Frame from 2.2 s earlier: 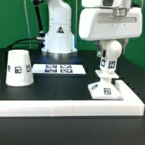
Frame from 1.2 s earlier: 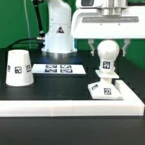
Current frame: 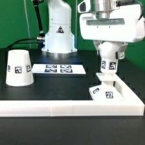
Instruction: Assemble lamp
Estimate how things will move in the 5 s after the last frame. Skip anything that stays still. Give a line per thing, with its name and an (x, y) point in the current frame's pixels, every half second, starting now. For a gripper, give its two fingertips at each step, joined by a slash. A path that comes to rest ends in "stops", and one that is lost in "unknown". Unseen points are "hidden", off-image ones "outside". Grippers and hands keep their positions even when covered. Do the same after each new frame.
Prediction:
gripper: (103, 56)/(118, 58) (102, 57)/(121, 59) (98, 59)/(123, 58) (98, 60)/(124, 57) (100, 60)/(121, 57) (103, 60)/(115, 57) (108, 61)/(107, 57) (114, 61)/(106, 58) (113, 61)/(107, 58) (111, 60)/(108, 58) (106, 60)/(114, 59)

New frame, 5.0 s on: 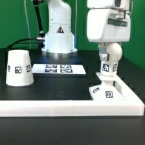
gripper: (106, 60)/(114, 59) (102, 60)/(117, 59) (99, 60)/(118, 59) (98, 60)/(120, 60) (99, 60)/(119, 61) (101, 60)/(116, 62) (104, 60)/(115, 63) (100, 60)/(121, 60) (97, 61)/(123, 60) (101, 61)/(126, 57) (101, 61)/(122, 57)

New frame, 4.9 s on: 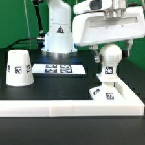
gripper: (101, 61)/(123, 57) (106, 62)/(116, 58) (112, 63)/(111, 59) (111, 63)/(110, 60) (106, 63)/(115, 60) (104, 62)/(119, 61) (101, 62)/(120, 61) (101, 61)/(124, 62) (103, 62)/(124, 62) (104, 61)/(119, 63) (106, 61)/(120, 64)

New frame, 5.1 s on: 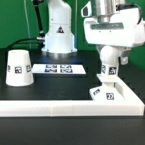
white lamp base: (108, 92) (108, 92) (108, 92) (108, 92) (108, 92) (108, 92) (108, 92) (106, 92) (108, 92) (107, 91) (104, 89)
gripper: (105, 60)/(122, 63) (103, 60)/(127, 61) (101, 61)/(128, 60) (100, 62)/(123, 58) (105, 61)/(120, 58) (111, 64)/(112, 59) (113, 63)/(110, 59) (109, 63)/(110, 60) (105, 62)/(116, 60) (102, 61)/(119, 60) (98, 60)/(119, 60)

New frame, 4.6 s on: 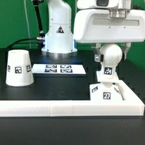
white lamp bulb: (110, 60) (108, 60) (105, 60) stops
white lamp base: (107, 90) (103, 89) (101, 90) stops
gripper: (101, 61)/(119, 60) (97, 60)/(119, 60) (95, 61)/(121, 60) (93, 53)/(118, 53) (73, 49)/(96, 49) (58, 54)/(81, 53) (50, 53)/(73, 53) (22, 50)/(46, 51) (21, 51)/(45, 51) (16, 50)/(40, 51) (18, 50)/(41, 50)

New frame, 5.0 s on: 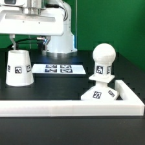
white lamp shade: (19, 68) (19, 68) (19, 68) (29, 65) (44, 59) (54, 49) (60, 40) (71, 31) (91, 24) (108, 32) (109, 35)
gripper: (18, 50)/(41, 50) (20, 54)/(42, 55) (21, 59)/(40, 59) (31, 59)/(32, 60) (45, 58)/(47, 58) (69, 37)/(70, 37) (70, 32)/(72, 32) (85, 17)/(87, 17) (106, 7)/(108, 7) (123, 23)/(125, 23) (120, 28)/(121, 28)

